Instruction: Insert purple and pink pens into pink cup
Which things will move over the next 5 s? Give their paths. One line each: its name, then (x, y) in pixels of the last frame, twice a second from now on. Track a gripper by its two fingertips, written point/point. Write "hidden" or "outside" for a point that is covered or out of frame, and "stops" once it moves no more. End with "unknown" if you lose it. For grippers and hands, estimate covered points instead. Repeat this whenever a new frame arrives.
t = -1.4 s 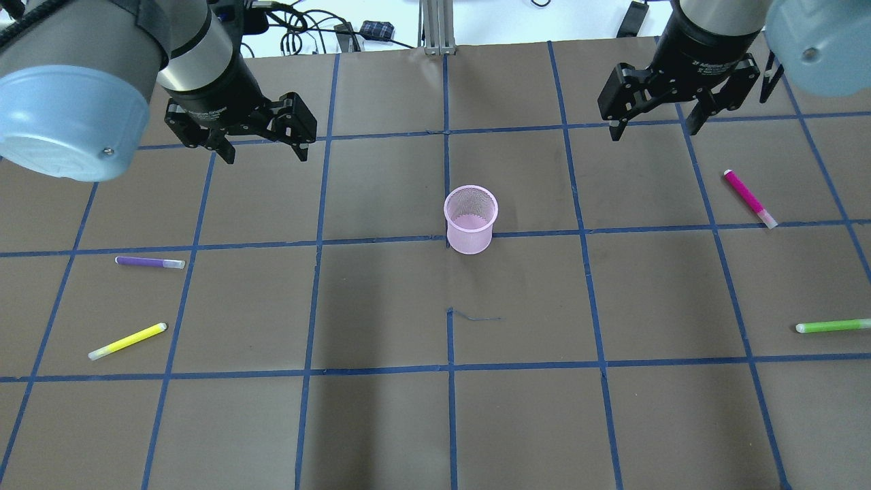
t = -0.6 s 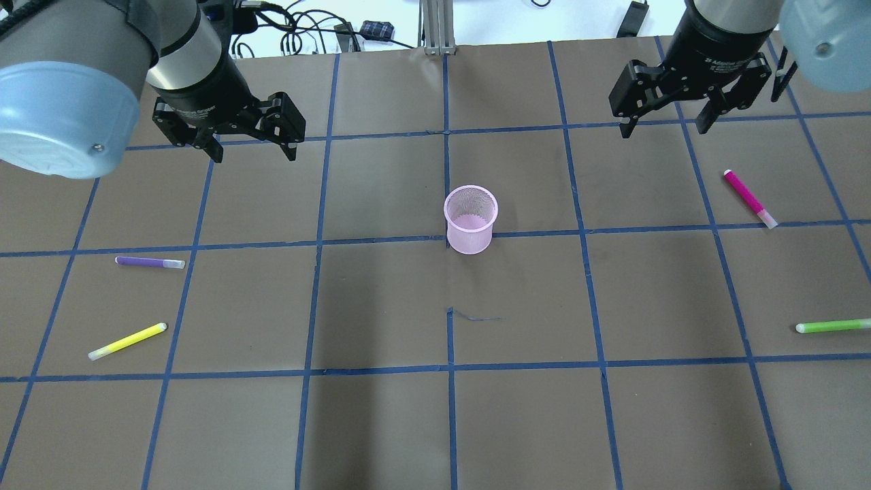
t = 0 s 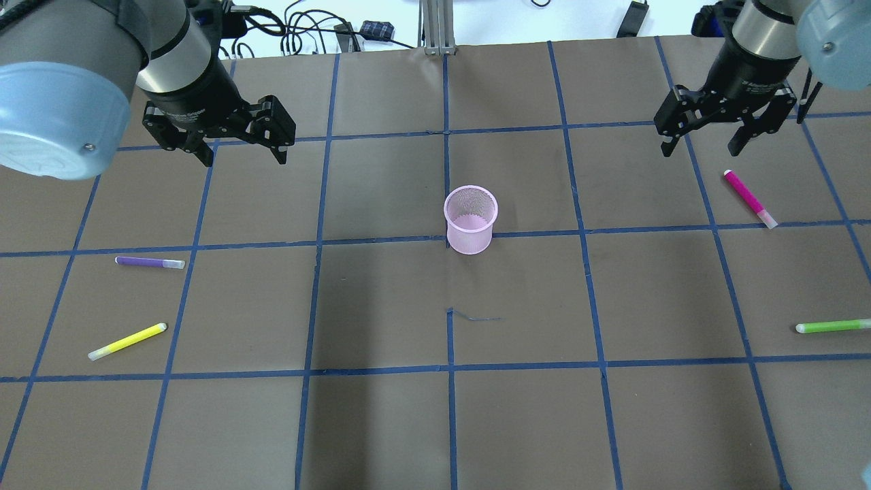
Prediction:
pink pen: (750, 199) (750, 199) (750, 199) (750, 199) (750, 199) (745, 202) (669, 167) (593, 131) (503, 109) (475, 139) hidden
robot's left gripper: (216, 161)/(282, 159) (199, 167)/(261, 173) (127, 179)/(174, 199) (113, 186)/(131, 223) (130, 184)/(119, 228) (141, 200)/(121, 241) (141, 216)/(122, 255) (142, 220)/(124, 257) (138, 237)/(122, 276) (139, 247)/(127, 276) (134, 254)/(130, 263)
robot's right gripper: (668, 152)/(731, 151) (732, 156)/(787, 143) (742, 169)/(789, 153) (723, 185)/(763, 172) (722, 192)/(755, 180) (730, 190)/(743, 185) (735, 167)/(743, 164) (651, 103)/(660, 99) (492, 95)/(502, 90) (448, 120)/(458, 115) (462, 149)/(472, 144)

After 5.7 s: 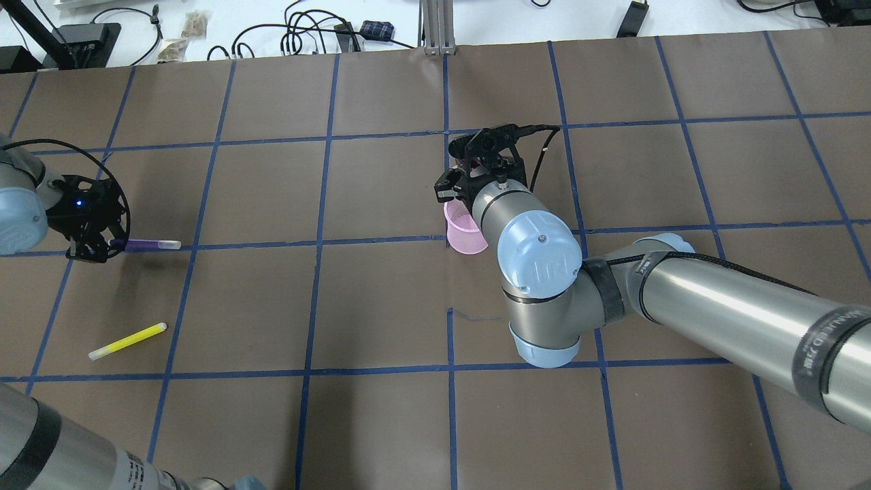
purple pen: (144, 245) (160, 218) (210, 196) (256, 185) (306, 184) (375, 186) (427, 189) hidden hidden hidden hidden
robot's left gripper: (127, 244)/(124, 250) (136, 221)/(135, 228) (180, 207)/(181, 214) (226, 203)/(229, 209) (284, 207)/(289, 212) (355, 205)/(360, 211) (401, 201)/(406, 209) (409, 203)/(411, 212) (421, 208)/(422, 217) (435, 204)/(435, 213) (437, 200)/(437, 217)
robot's right gripper: (462, 162)/(472, 159) (459, 175)/(468, 172) (458, 186)/(474, 181) (454, 165)/(505, 149) (513, 124)/(568, 110) (575, 103)/(638, 92) (596, 104)/(660, 100) (609, 109)/(673, 108) (624, 109)/(689, 110) (637, 110)/(702, 113) (637, 111)/(702, 113)

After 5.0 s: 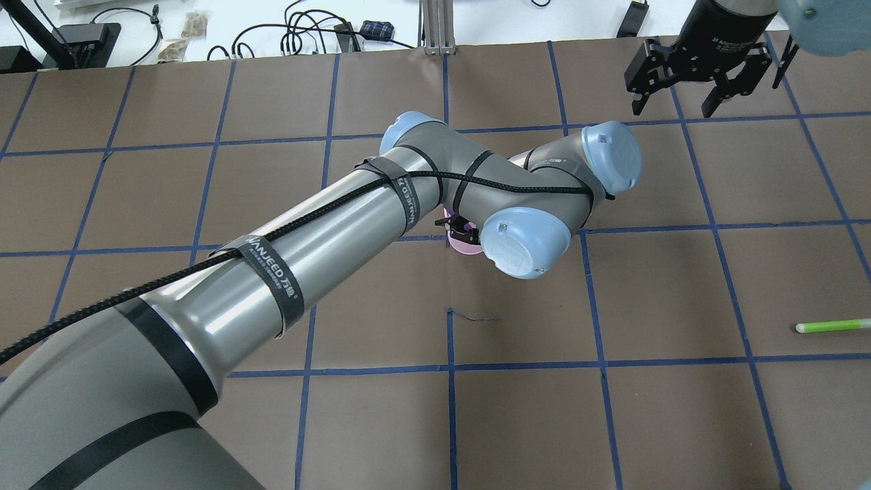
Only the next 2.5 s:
robot's left gripper: (437, 201)/(437, 216) (436, 170)/(439, 223) (361, 122)/(383, 179) (270, 124)/(319, 163) (218, 161)/(278, 172) (206, 181)/(273, 180)
robot's right gripper: (638, 111)/(702, 113) (637, 111)/(701, 113) (632, 105)/(697, 106) (583, 118)/(653, 117) (598, 121)/(671, 120) (623, 119)/(697, 119)

